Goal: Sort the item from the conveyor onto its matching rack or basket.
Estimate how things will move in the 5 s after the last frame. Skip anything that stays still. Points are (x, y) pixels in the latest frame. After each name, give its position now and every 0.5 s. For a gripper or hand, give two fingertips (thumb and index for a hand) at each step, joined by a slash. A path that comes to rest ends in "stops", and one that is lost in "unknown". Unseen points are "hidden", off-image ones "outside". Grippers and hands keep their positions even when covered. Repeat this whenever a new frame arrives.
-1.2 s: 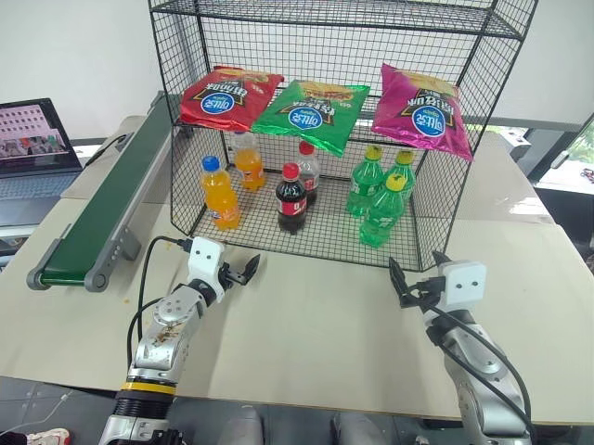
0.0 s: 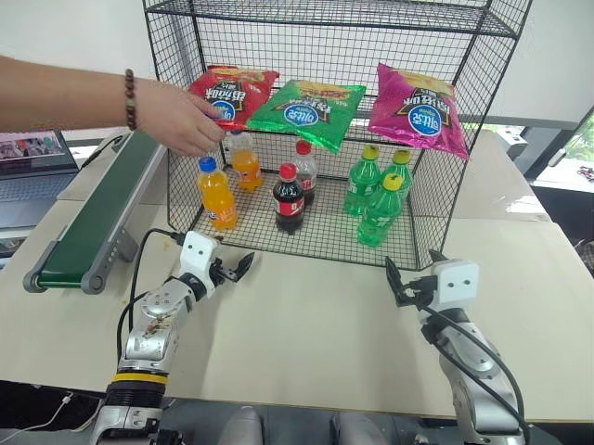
red chip bag: (226, 97) (151, 83) (148, 88) (138, 121) (120, 145) (100, 172) (77, 204) (53, 243) (37, 271) (70, 205) (147, 101)
green chip bag: (309, 111) (321, 108) (321, 108) (317, 107) (314, 106) (312, 106) (312, 106) (312, 106) (312, 106) (313, 105) (318, 103)
left gripper: (222, 237)/(254, 252) (219, 236)/(251, 250) (211, 236)/(244, 250) (181, 242)/(214, 253) (101, 258)/(118, 263) (47, 270)/(57, 276) (33, 274)/(48, 295) (18, 276)/(35, 305) (4, 279)/(19, 300) (40, 201)/(49, 212) (122, 80)/(129, 91)
right gripper: (386, 256)/(430, 249) (387, 252)/(431, 245) (385, 251)/(430, 245) (369, 249)/(409, 235) (318, 255)/(343, 215) (284, 258)/(298, 201) (274, 260)/(283, 197) (268, 260)/(274, 193) (268, 256)/(275, 190) (280, 233)/(298, 176) (304, 195)/(342, 149)
human hand: (223, 113)/(226, 135) (137, 69)/(144, 81) (147, 85)/(154, 100) (134, 121)/(135, 144) outside outside outside outside outside outside outside

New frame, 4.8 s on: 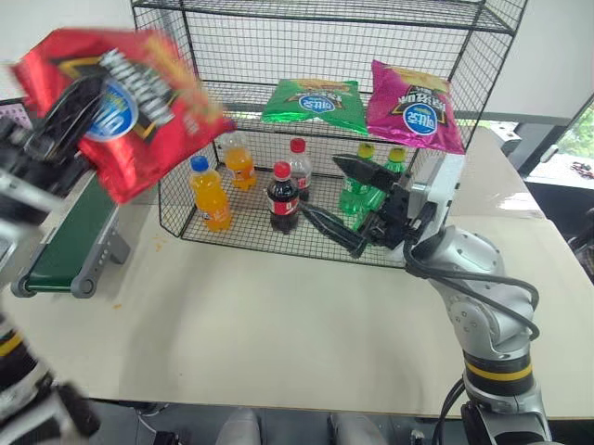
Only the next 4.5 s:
red chip bag: (122, 108) (185, 91) (222, 83) (212, 89) (215, 78) (216, 73) (221, 76) (221, 86) (221, 96) (221, 100)
green chip bag: (316, 103) (322, 104) (326, 105) stops
left gripper: (100, 77)/(108, 89) (154, 86)/(160, 95) (189, 97)/(194, 104) (183, 116)/(188, 121) (187, 93)/(192, 99) (188, 77)/(194, 83) (195, 81)/(201, 86) (202, 129)/(211, 132) (210, 177)/(221, 178) (196, 226)/(229, 227)
right gripper: (299, 204)/(332, 157) (312, 181)/(357, 136) (321, 168)/(372, 125) (325, 168)/(377, 125) (326, 161)/(380, 116) (328, 153)/(383, 105) (328, 153)/(383, 104) (328, 176)/(380, 132) (329, 199)/(376, 161) (332, 228)/(375, 197)

